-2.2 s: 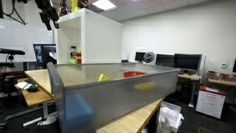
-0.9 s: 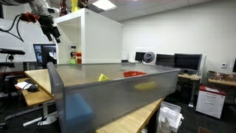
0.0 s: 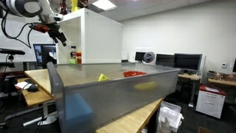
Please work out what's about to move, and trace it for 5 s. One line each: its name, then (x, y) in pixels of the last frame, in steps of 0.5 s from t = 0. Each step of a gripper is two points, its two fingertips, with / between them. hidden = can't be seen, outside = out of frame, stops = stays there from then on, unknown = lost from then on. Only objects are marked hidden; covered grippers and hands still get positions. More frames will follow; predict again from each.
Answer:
gripper: (65, 46)/(58, 43) (65, 45)/(58, 42) (67, 49)/(60, 46) (69, 51)/(62, 48) (71, 49)/(65, 46) (73, 49)/(66, 45) (75, 49)/(69, 46) (76, 51)/(70, 47) stops

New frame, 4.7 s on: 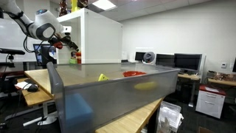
cream dressing bottle with dark cap: (73, 55) (73, 55) (72, 55) (73, 55) (74, 55) (76, 55) (75, 54) (72, 55) (69, 55) (65, 55) (59, 54)
gripper: (78, 51)/(72, 47) (76, 50)/(70, 46) (75, 49)/(70, 45) (75, 51)/(71, 49) (78, 52)/(72, 49) (80, 51)/(75, 49) (77, 50)/(74, 48) (76, 49)/(73, 48) (73, 49)/(70, 48) (69, 49)/(65, 48) (64, 47)/(61, 47)

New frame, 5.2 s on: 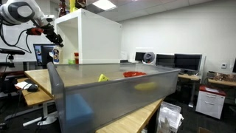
cream dressing bottle with dark cap: (57, 54) (54, 52) (51, 50) (45, 41) (39, 30) (36, 22) (36, 21) stops
gripper: (63, 47)/(59, 46) (60, 45)/(57, 45) (58, 43)/(55, 43) (52, 36)/(50, 36) (43, 20)/(42, 22) (42, 11)/(41, 13) (41, 10)/(40, 12) stops

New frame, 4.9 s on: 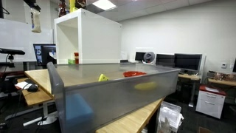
cream dressing bottle with dark cap: (35, 20) (36, 19) (37, 12) (42, 7) (48, 3) (55, 1) (61, 1) (64, 1) (67, 2) stops
gripper: (40, 10)/(40, 12) (40, 10)/(40, 12) (40, 0)/(40, 3) outside outside outside outside outside outside outside outside

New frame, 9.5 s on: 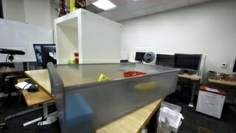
gripper: outside outside outside outside outside outside outside outside outside outside/(33, 4) (35, 18)/(37, 25)

